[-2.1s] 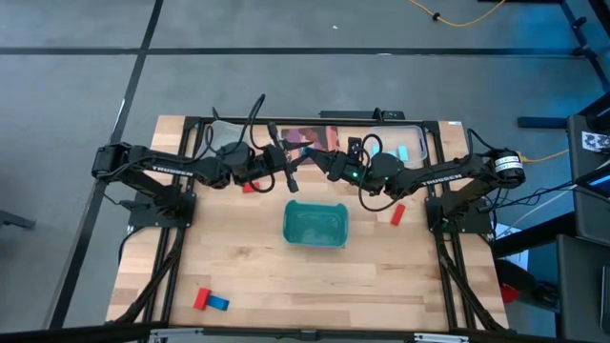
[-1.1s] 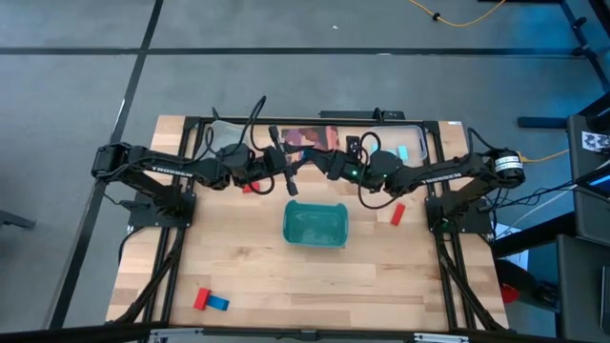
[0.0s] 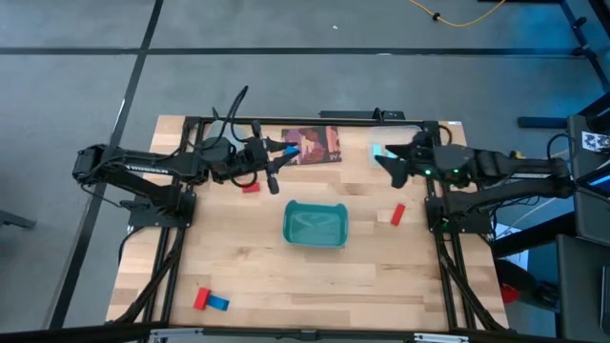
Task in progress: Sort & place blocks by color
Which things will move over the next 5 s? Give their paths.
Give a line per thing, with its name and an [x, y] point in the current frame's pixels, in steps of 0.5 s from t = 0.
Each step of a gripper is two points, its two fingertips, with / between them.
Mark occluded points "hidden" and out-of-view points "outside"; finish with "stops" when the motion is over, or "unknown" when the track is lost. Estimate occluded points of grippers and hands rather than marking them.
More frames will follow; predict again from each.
small blue block: [292, 150] [256, 162] [241, 152] [228, 127] hidden hidden hidden hidden [232, 152] stops
robot's left gripper: [298, 146]/[300, 151] [266, 159]/[265, 165] [250, 150]/[250, 155] [230, 127]/[233, 129] [223, 145]/[227, 147] [228, 142]/[231, 144] [229, 147]/[232, 149] [230, 146]/[234, 149] [229, 146]/[236, 152] [232, 136]/[239, 143] [243, 93]/[251, 99]

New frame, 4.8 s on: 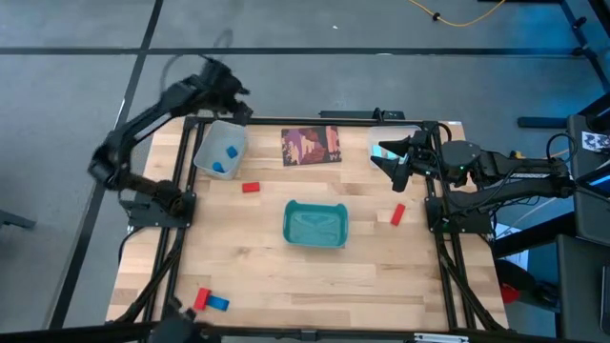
robot's left gripper: [239, 104]/[248, 111] [241, 109]/[243, 117] [252, 137]/[252, 149] [252, 137]/[252, 149] [254, 143]/[253, 154] [241, 213]/[235, 225] [205, 272]/[212, 281] [193, 295]/[203, 302] [196, 289]/[207, 295] stops

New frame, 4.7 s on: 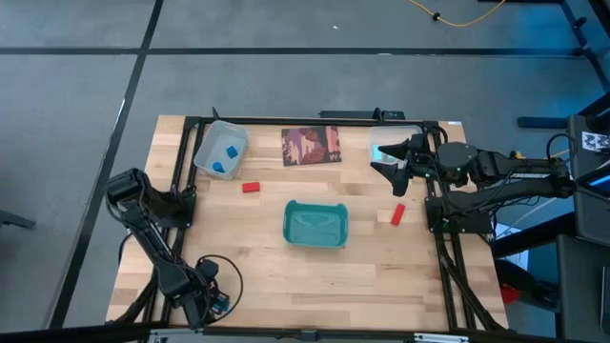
red rectangular block: hidden hidden hidden hidden [231, 264] [258, 200] [282, 192] [306, 183] [312, 179] [321, 197] [324, 214]
robot's left gripper: [199, 292]/[210, 298] [198, 291]/[209, 297] [198, 291]/[209, 297] [201, 292]/[207, 296] [231, 255]/[235, 259] [257, 186]/[260, 192] [292, 167]/[291, 175] [313, 174]/[312, 182] [312, 175]/[312, 182] [325, 191]/[325, 198] [326, 217]/[327, 224]
robot's right gripper: [371, 164]/[379, 149] [371, 164]/[379, 149] [371, 164]/[379, 149] [371, 164]/[379, 149] [371, 165]/[378, 150] [370, 164]/[377, 149] [361, 174]/[365, 158] [355, 188]/[356, 169] [355, 188]/[356, 169] [373, 163]/[372, 142] [378, 160]/[377, 139]

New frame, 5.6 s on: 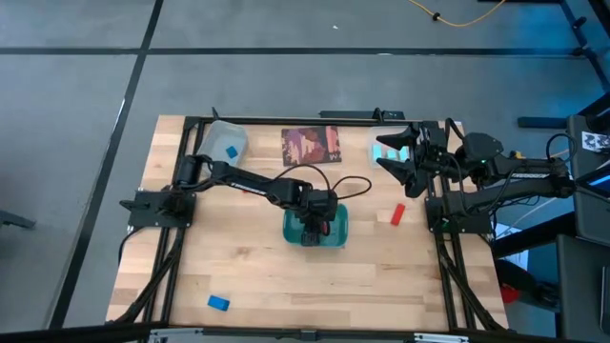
robot's left gripper: [321, 224]/[321, 231] [320, 222]/[320, 231] [319, 221]/[320, 233] [320, 202]/[321, 215] [293, 147]/[295, 164] [268, 158]/[266, 175] [267, 157]/[266, 174] stops
robot's right gripper: [378, 159]/[378, 138] [378, 159]/[377, 138] [378, 159]/[377, 138] [377, 160]/[377, 139] [376, 161]/[376, 140] [376, 161]/[376, 141] [376, 161]/[376, 141] [367, 173]/[374, 166] [391, 210]/[410, 207] [387, 216]/[406, 216] [390, 210]/[408, 214]

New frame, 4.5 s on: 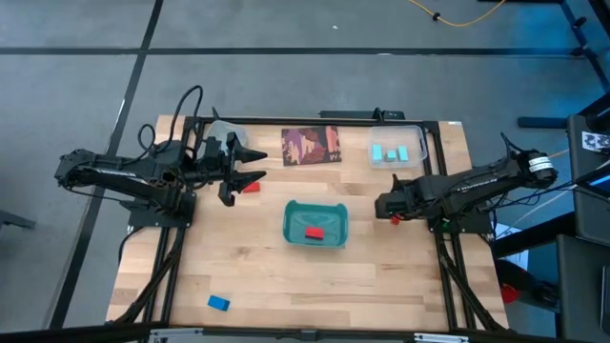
long red block: [397, 214] [399, 215] [400, 216] [399, 215] [372, 206] [340, 195] [335, 189] [328, 198] [320, 208] [316, 217] [318, 223]
robot's right gripper: [387, 216]/[406, 216] [390, 210]/[408, 214] [398, 212]/[408, 214] [397, 211]/[403, 212] [362, 203]/[366, 201] [336, 191]/[336, 187] [336, 181]/[335, 174] [336, 182]/[335, 175] [320, 193]/[320, 186] [312, 224]/[314, 218] [313, 223]/[315, 217]

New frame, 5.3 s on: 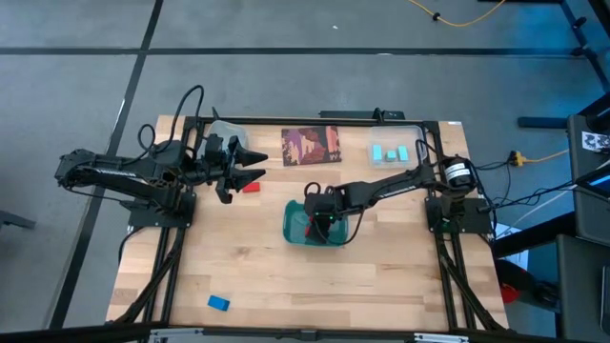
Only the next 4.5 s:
robot's left gripper: [268, 157]/[266, 171] [268, 157]/[266, 171] [268, 157]/[266, 171] [268, 157]/[266, 171] [268, 157]/[266, 172] [268, 156]/[266, 171] [264, 147]/[271, 157] [244, 172]/[251, 182] [249, 181]/[254, 191] [250, 183]/[253, 194]
robot's right gripper: [313, 223]/[316, 217] [313, 225]/[316, 217] [311, 229]/[315, 211] [340, 211]/[345, 195] [350, 191]/[347, 172] stops

